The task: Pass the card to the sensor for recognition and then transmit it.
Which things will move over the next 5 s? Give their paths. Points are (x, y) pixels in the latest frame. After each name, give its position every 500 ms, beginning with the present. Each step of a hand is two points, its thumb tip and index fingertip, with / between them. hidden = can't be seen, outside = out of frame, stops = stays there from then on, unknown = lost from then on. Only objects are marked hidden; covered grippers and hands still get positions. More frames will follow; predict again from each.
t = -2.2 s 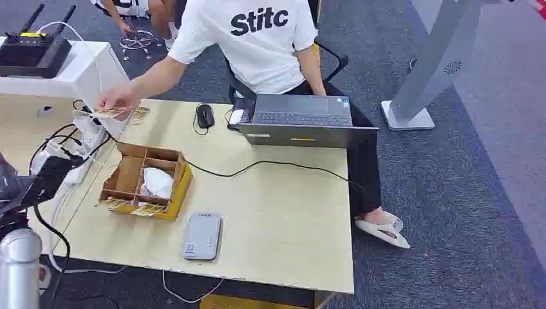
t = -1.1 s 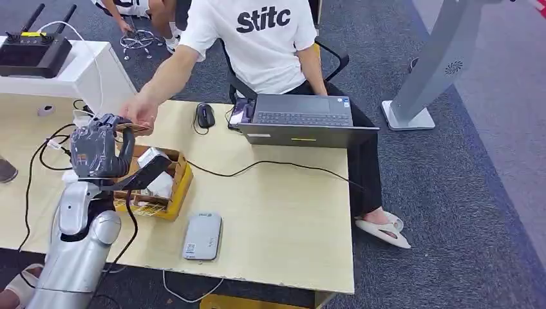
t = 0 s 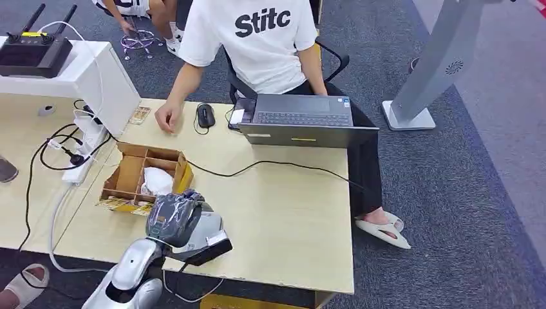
yellow printed card: hidden hidden (206, 222) hidden (96, 128) (111, 122) (125, 116) (140, 110) stops
robot hand: (207, 210)/(201, 199) (209, 217)/(203, 206) (211, 224)/(206, 213) (165, 190)/(164, 178) (89, 135)/(89, 124) (110, 158)/(106, 133) (131, 181)/(122, 142) (152, 204)/(139, 151) (140, 230)/(146, 180) (134, 232)/(146, 186) (132, 230)/(140, 184)
human hand on the left: (171, 128)/(167, 131) (171, 128)/(168, 131) (171, 128)/(168, 131) (159, 126)/(154, 129) (94, 119)/(88, 119) (110, 113)/(105, 115) (126, 108)/(121, 111) (142, 102)/(138, 107) (148, 110)/(133, 116) (147, 114)/(134, 121) (164, 115)/(156, 120)

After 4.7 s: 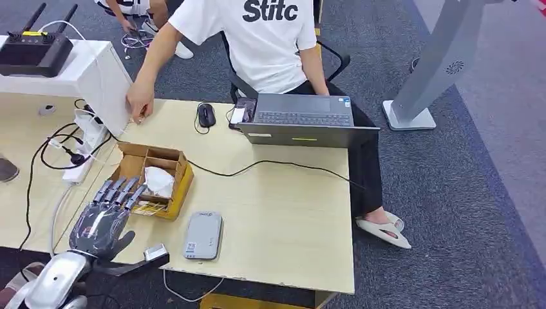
yellow printed card: (148, 209) (148, 209) (148, 209) (148, 209) (147, 210) (145, 212) (142, 212) (143, 208) (143, 205) (106, 163) (82, 127)
robot hand: (133, 232)/(144, 187) (131, 228)/(137, 183) (129, 225)/(130, 180) (129, 224)/(126, 179) (136, 222)/(131, 178) (140, 222)/(133, 188) (137, 218)/(132, 199) (134, 213)/(131, 199) (131, 208)/(131, 199) (96, 170)/(95, 160) (71, 140)/(66, 128)
human hand on the left: (147, 114)/(136, 120) (175, 115)/(169, 120) (192, 116)/(188, 120) (181, 114)/(176, 120) (163, 125)/(154, 136) (157, 148)/(144, 164) (154, 149)/(141, 166) (154, 149)/(141, 166) (154, 149)/(141, 166) (111, 131)/(97, 140) (81, 114)/(68, 118)

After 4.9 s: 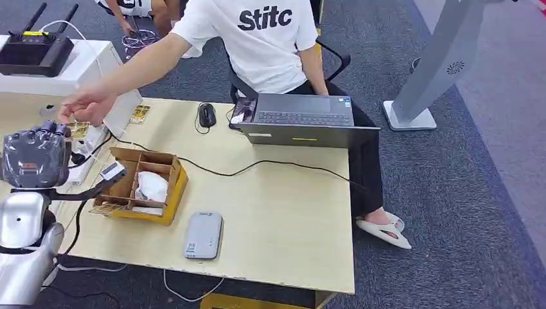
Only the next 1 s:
yellow printed card: (77, 130) (102, 118) (128, 106)
robot hand: (67, 139)/(67, 130) (86, 142)/(62, 119) (104, 144)/(57, 109)
human hand on the left: (76, 116)/(62, 120) (103, 105)/(93, 108) (130, 95)/(124, 95)

